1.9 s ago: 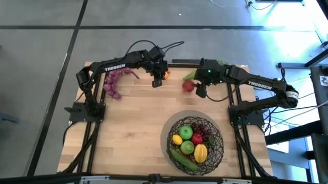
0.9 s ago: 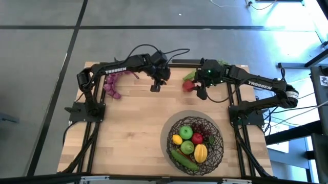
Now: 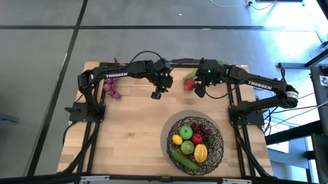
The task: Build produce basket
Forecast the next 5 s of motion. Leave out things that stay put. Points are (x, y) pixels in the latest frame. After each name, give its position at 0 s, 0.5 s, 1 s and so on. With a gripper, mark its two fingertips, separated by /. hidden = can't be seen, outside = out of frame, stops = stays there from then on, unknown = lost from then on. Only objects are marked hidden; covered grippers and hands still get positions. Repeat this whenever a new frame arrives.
red pomegranate: (190, 85) (190, 85) (189, 85) (189, 85) (189, 85) (189, 85) (189, 85) (189, 85) (190, 86) (191, 88) (193, 91)
robot's left gripper: (170, 88)/(169, 91) (171, 92)/(170, 95) (171, 95)/(170, 98) (171, 95)/(170, 98) (172, 94)/(170, 97) (178, 91)/(176, 95) (178, 87)/(177, 90) stops
robot's right gripper: (192, 86)/(194, 81) (191, 89)/(194, 78) (192, 88)/(194, 76) (192, 92)/(188, 80) (191, 91)/(189, 78) (191, 91)/(189, 78) (192, 91)/(188, 80) (193, 91)/(188, 80) (193, 90)/(189, 80) (191, 91)/(188, 80) (191, 98)/(189, 87)

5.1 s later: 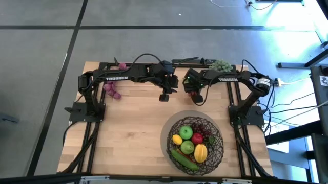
red pomegranate: (193, 91) (193, 91) (193, 91) (191, 89) (192, 89) (198, 105) (205, 124) (211, 140) (211, 143) (211, 147) (211, 149)
robot's left gripper: (178, 88)/(178, 91) (178, 88)/(178, 92) (178, 88)/(178, 92) (177, 88)/(176, 92) (168, 88)/(167, 92) (168, 92)/(167, 96) (170, 96)/(168, 100) (171, 103)/(169, 106) (171, 108)/(169, 111) (171, 108)/(169, 111) (172, 105)/(170, 109)
robot's right gripper: (191, 98)/(189, 87) (190, 97)/(189, 88) (189, 98)/(188, 89) (187, 96)/(187, 88) (187, 92)/(189, 83) (191, 102)/(196, 92) (201, 124)/(207, 115) (206, 147)/(211, 138) (206, 149)/(211, 140) (206, 152)/(210, 142) (207, 148)/(211, 137)

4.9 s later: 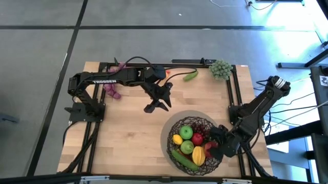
robot's left gripper: (172, 107)/(169, 110) (172, 92)/(171, 95) (166, 76)/(167, 79) (163, 69)/(164, 71) stops
robot's right gripper: (207, 151)/(211, 140) (206, 124)/(212, 114) (196, 99)/(203, 88) (194, 86)/(195, 75) (190, 85)/(188, 75) (189, 84)/(187, 74) (186, 83)/(186, 73) (182, 82)/(188, 73) (188, 86)/(189, 76) (186, 84)/(186, 74) (186, 83)/(185, 75)

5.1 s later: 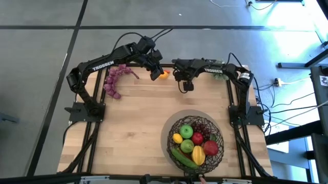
robot's right gripper: (186, 83)/(185, 76) (184, 86)/(185, 79) (185, 90)/(187, 83) (184, 88)/(186, 80) (183, 84)/(184, 77) (183, 84)/(185, 76) (184, 83)/(186, 76) (184, 82)/(185, 77) (184, 81)/(185, 77) (184, 82)/(184, 81) (175, 85)/(175, 85)

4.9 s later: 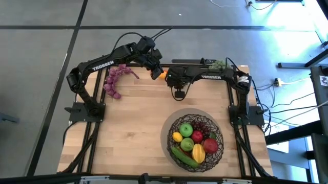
small light green gourd: hidden hidden hidden hidden hidden (210, 151) (208, 158) (206, 161) stops
robot's left gripper: (163, 69)/(164, 71) (156, 76)/(157, 79) (155, 78)/(156, 81) (159, 84)/(158, 87) (165, 94)/(165, 97) (166, 99)/(165, 102) (164, 114)/(162, 116) (165, 119)/(162, 122) stops
robot's right gripper: (176, 85)/(176, 85) (174, 81)/(174, 81) (182, 82)/(182, 82) (193, 101)/(193, 101) (203, 130)/(203, 130) (204, 150)/(204, 150) (200, 159)/(200, 159) (198, 160)/(198, 160) (197, 163)/(197, 163) (197, 162)/(197, 161) (197, 163)/(197, 159)

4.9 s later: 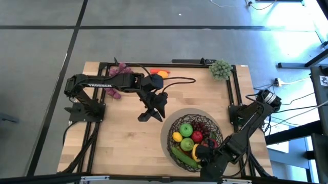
robot's left gripper: (165, 118)/(163, 121) (166, 111)/(164, 114) (162, 86)/(162, 89) (150, 67)/(152, 69) (145, 63)/(147, 65) (129, 57)/(132, 58) (121, 68)/(124, 69) (121, 69)/(123, 71) stops
robot's right gripper: (197, 163)/(197, 159) (196, 157)/(197, 153) (195, 117)/(198, 113) (185, 91)/(185, 87) (172, 75)/(172, 71) (171, 71)/(171, 67) stops

